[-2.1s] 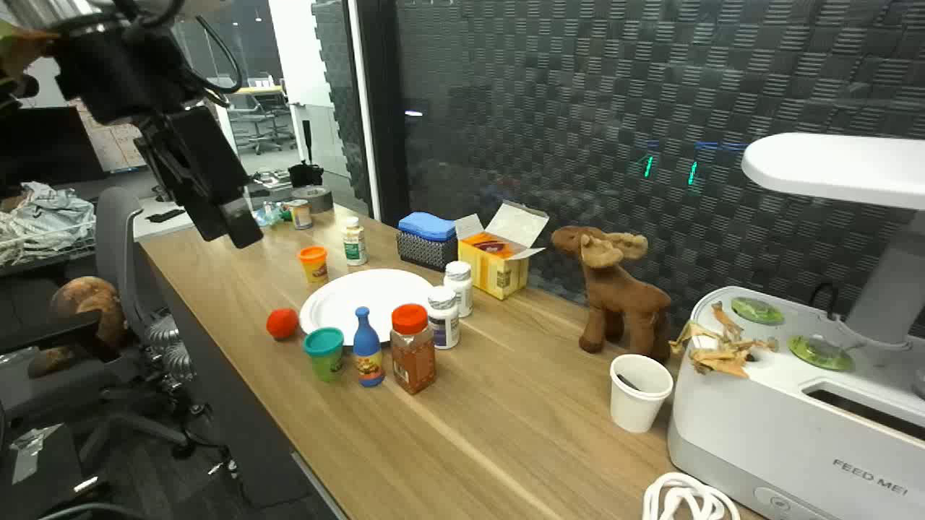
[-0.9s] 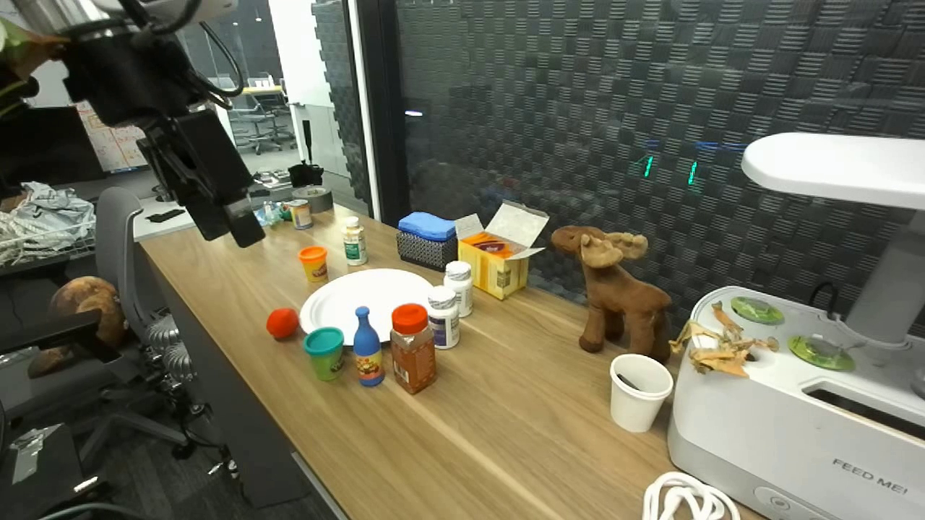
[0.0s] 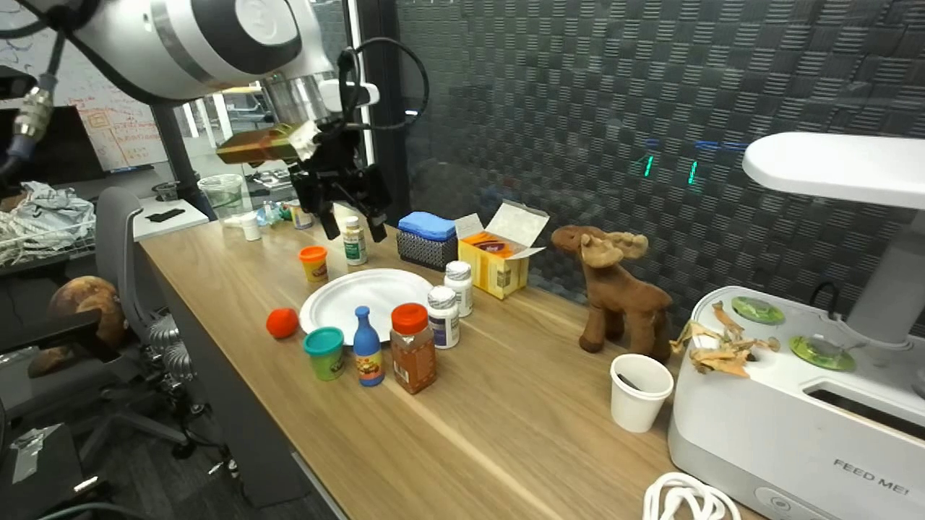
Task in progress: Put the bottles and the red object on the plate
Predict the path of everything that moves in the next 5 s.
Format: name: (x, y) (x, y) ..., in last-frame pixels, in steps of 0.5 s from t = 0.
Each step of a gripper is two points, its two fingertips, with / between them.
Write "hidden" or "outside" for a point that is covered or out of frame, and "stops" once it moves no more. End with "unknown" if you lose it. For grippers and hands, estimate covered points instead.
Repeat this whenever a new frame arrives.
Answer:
white pill bottle: (458, 289) (458, 289) (459, 289) (460, 290) (459, 287) (445, 260) (410, 251) (369, 263) (361, 267) stops
gripper: (380, 239)/(336, 238) (432, 242)/(389, 241) (458, 265)/(415, 263) (475, 268)/(433, 265) (481, 277)/(455, 275) (474, 251)/(455, 251) (421, 221)/(403, 223) (374, 251)/(357, 249) (370, 250)/(354, 247) (368, 259)/(351, 256) (405, 242)/(372, 237)

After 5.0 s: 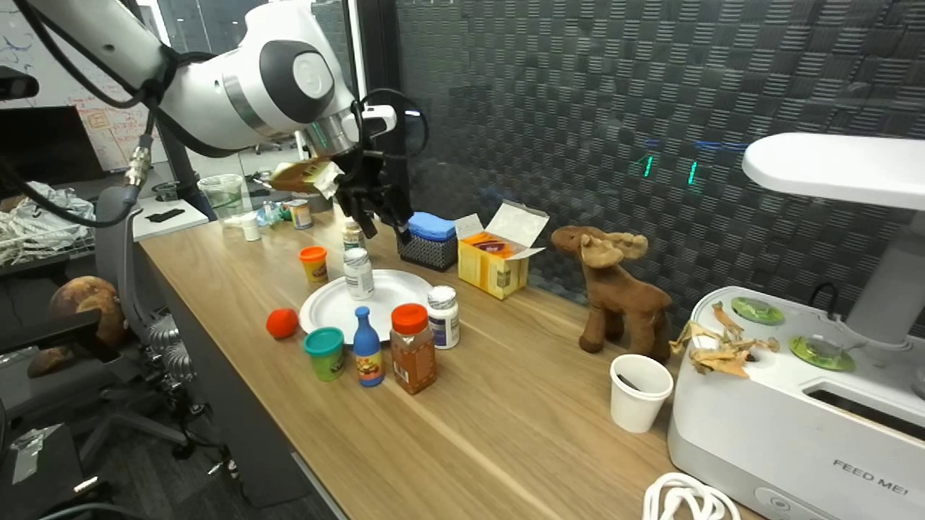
white bottle with purple label: (442, 316) (442, 316) (442, 316) (442, 316) (444, 314) (430, 294) (399, 257) (374, 265) (371, 269) (378, 271) (386, 272)
gripper: (405, 242)/(372, 237) (463, 250)/(428, 249) (465, 281)/(431, 272) (458, 306)/(427, 290) (456, 307)/(437, 296) (459, 277)/(443, 271) (410, 242)/(396, 238) (384, 249)/(371, 244) (380, 254)/(368, 248) (386, 260)/(375, 253) (397, 259)/(381, 248)

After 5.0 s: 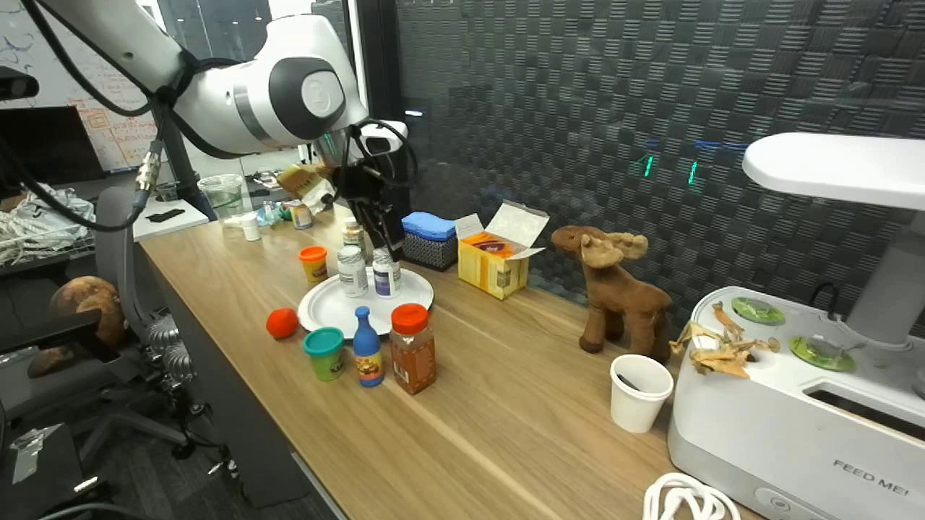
spice jar with red lid: (412, 348) (412, 348) (412, 348) (412, 348) (412, 348) (412, 342) (411, 311) (411, 281) (385, 277) (353, 281) (337, 282)
gripper: (397, 259)/(381, 248) (433, 206)/(407, 196) (446, 236)/(421, 224) (402, 295)/(381, 274) (410, 315)/(388, 291) (423, 330)/(399, 305) (423, 331)/(410, 317) (429, 272)/(415, 263) (369, 251)/(356, 244) (339, 267)/(326, 257) (344, 269)/(330, 259)

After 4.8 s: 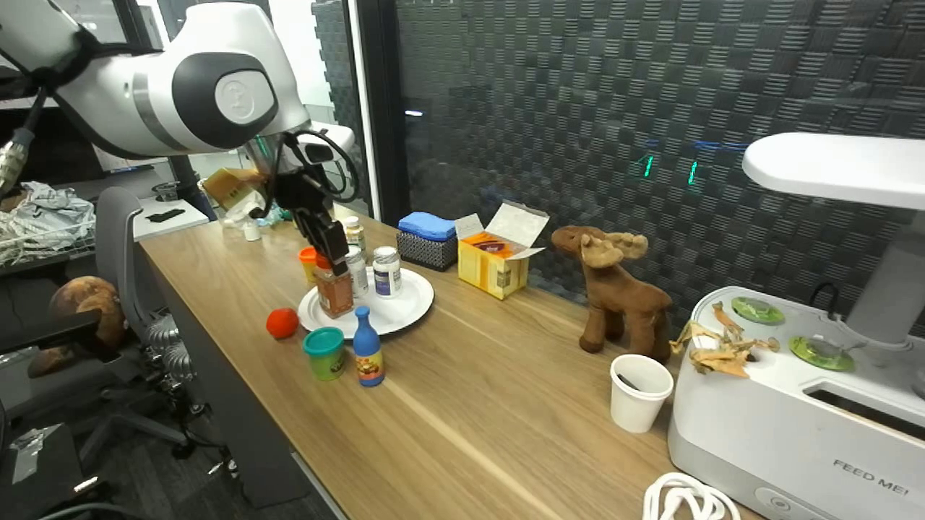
spice jar with red lid: (334, 283) (341, 281) (349, 279) (356, 277) (365, 277) stops
gripper: (341, 272)/(328, 261) (350, 263)/(335, 254) (355, 263)/(339, 256) (363, 263)/(346, 258) (371, 260)/(353, 256) (376, 254)/(346, 247) (353, 219)/(322, 213) (339, 223)/(310, 219) (355, 212)/(328, 208) (376, 211)/(351, 208) (372, 218)/(360, 216)

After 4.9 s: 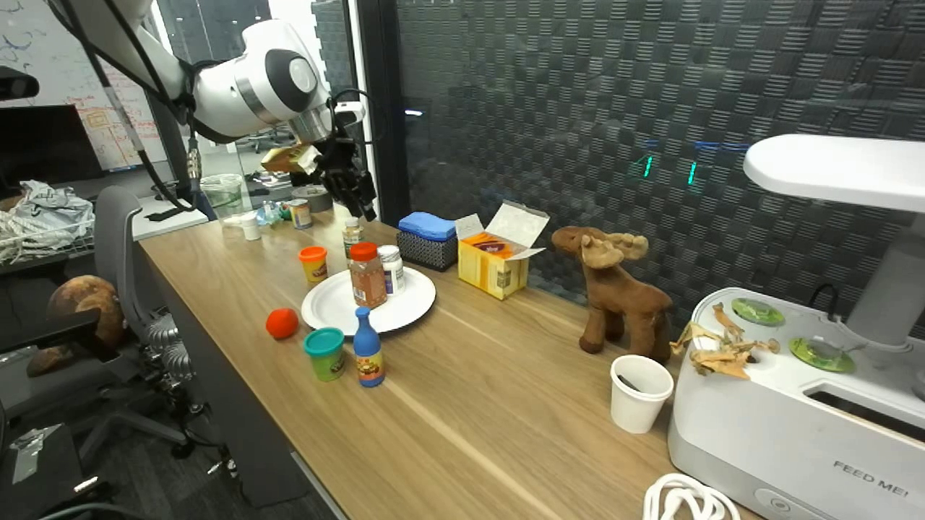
bottle with green label: (354, 241) (354, 241) (354, 241) (354, 241) (354, 241) (359, 236) (369, 202) (399, 172) (419, 179) (419, 240) (400, 264)
gripper: (373, 217)/(359, 216) (373, 215)/(362, 215) (374, 214)/(350, 212) (368, 220)/(345, 219) (355, 225)/(344, 223) (357, 225)/(350, 223) (366, 184)/(359, 183) (394, 120)/(386, 121) (415, 156)/(407, 157) (413, 217)/(405, 216) (392, 243)/(386, 240)

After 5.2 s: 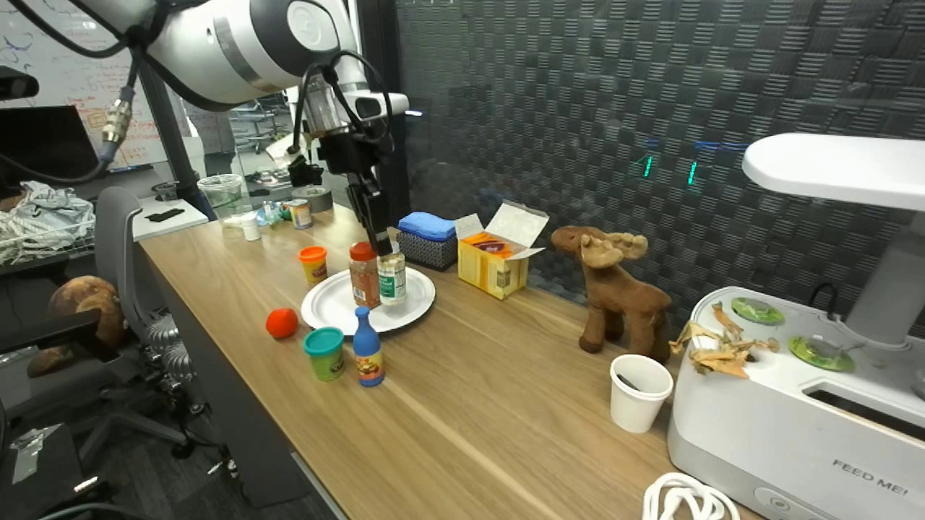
gripper: (386, 253)/(381, 249) (388, 264)/(384, 259) (389, 267)/(386, 262) (393, 265)/(388, 256) (420, 222)/(405, 209) (370, 225)/(363, 202) (306, 264)/(302, 238) (299, 290)/(294, 265) (294, 305)/(290, 278) (290, 327)/(289, 294) (297, 352)/(302, 313)

